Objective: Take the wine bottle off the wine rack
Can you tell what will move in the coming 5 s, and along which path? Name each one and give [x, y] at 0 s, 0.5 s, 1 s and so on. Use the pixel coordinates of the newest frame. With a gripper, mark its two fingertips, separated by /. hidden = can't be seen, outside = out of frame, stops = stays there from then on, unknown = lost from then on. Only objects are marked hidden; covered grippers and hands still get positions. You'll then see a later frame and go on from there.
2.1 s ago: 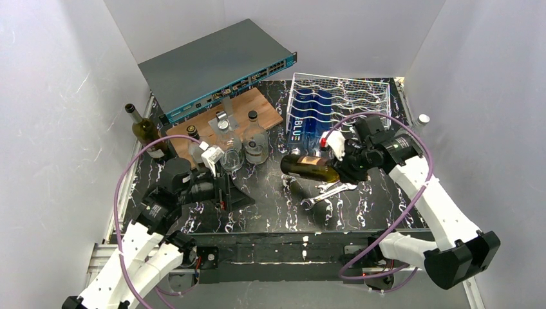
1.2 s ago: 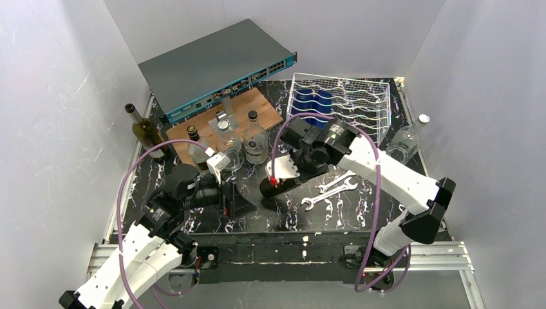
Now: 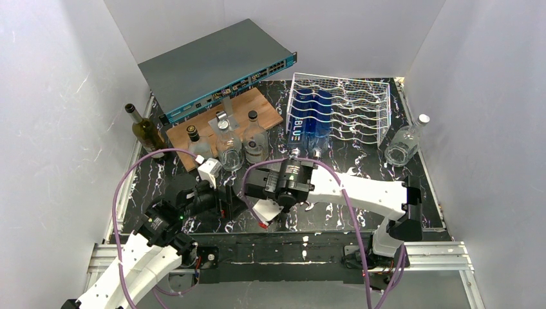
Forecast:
dark wine bottle with brown label: [273, 203] [271, 205] [271, 205] [269, 204] [267, 201] [265, 198] stops
robot's right gripper: [300, 179]/[291, 172] [298, 180]/[289, 172] [299, 184]/[282, 169] [295, 182]/[278, 166] [289, 178]/[273, 162] [283, 175]/[267, 158] [281, 178]/[264, 159] [279, 177]/[261, 155] [277, 175]/[258, 151] [284, 166]/[269, 138] [303, 141]/[305, 112]

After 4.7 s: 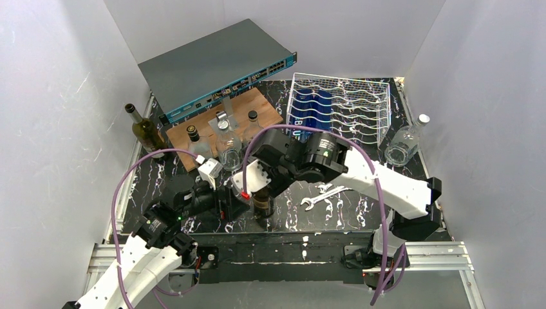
dark wine bottle with brown label: [263, 195] [263, 195] [263, 195] [263, 195] [263, 195] [260, 194] [246, 193] [216, 189] [196, 183] [183, 179] [174, 176]
robot's left gripper: [234, 197]/[250, 207] [235, 193]/[250, 205] [235, 176]/[252, 190] [251, 170]/[272, 190] [255, 163]/[277, 178] [257, 168]/[266, 173] [240, 171]/[247, 175] [212, 166]/[219, 169] [193, 164]/[201, 165] [180, 166]/[188, 167] [169, 160]/[176, 160]
robot's right gripper: [284, 165]/[270, 137] [304, 141]/[308, 111] [322, 145]/[336, 128] [322, 157]/[336, 144] [327, 162]/[341, 151] stops

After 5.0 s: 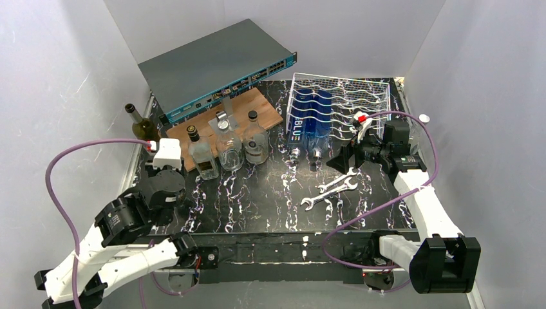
dark wine bottle with brown label: [174, 177] [171, 169] [170, 167] [170, 166] [170, 166] [170, 166] [168, 164] stops
robot's left gripper: [169, 164]/[177, 165] [160, 158]/[168, 157] [155, 151]/[162, 149] [153, 149]/[159, 146] [148, 152]/[164, 143] [142, 158]/[168, 143] [159, 162]/[186, 152] [188, 163]/[211, 162] [214, 171]/[232, 173] [232, 180]/[250, 186] [243, 185]/[263, 191]

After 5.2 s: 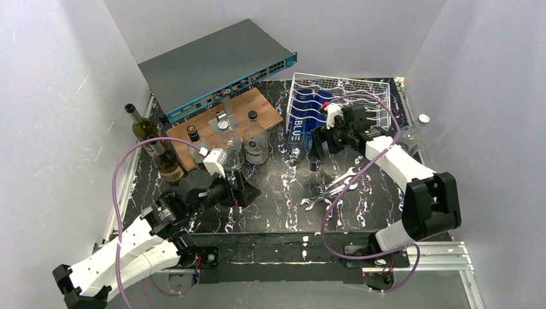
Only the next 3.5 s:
blue glass bottle: [319, 126] [319, 126] [319, 126] [319, 126] [319, 127] [320, 129] [320, 133] [320, 139]
robot's right gripper: [310, 153]/[328, 144] [315, 136]/[337, 136] [314, 130]/[336, 133] [313, 127]/[332, 132] [313, 129]/[330, 135] [314, 130]/[329, 134] [316, 134]/[330, 139] [319, 141]/[333, 145]

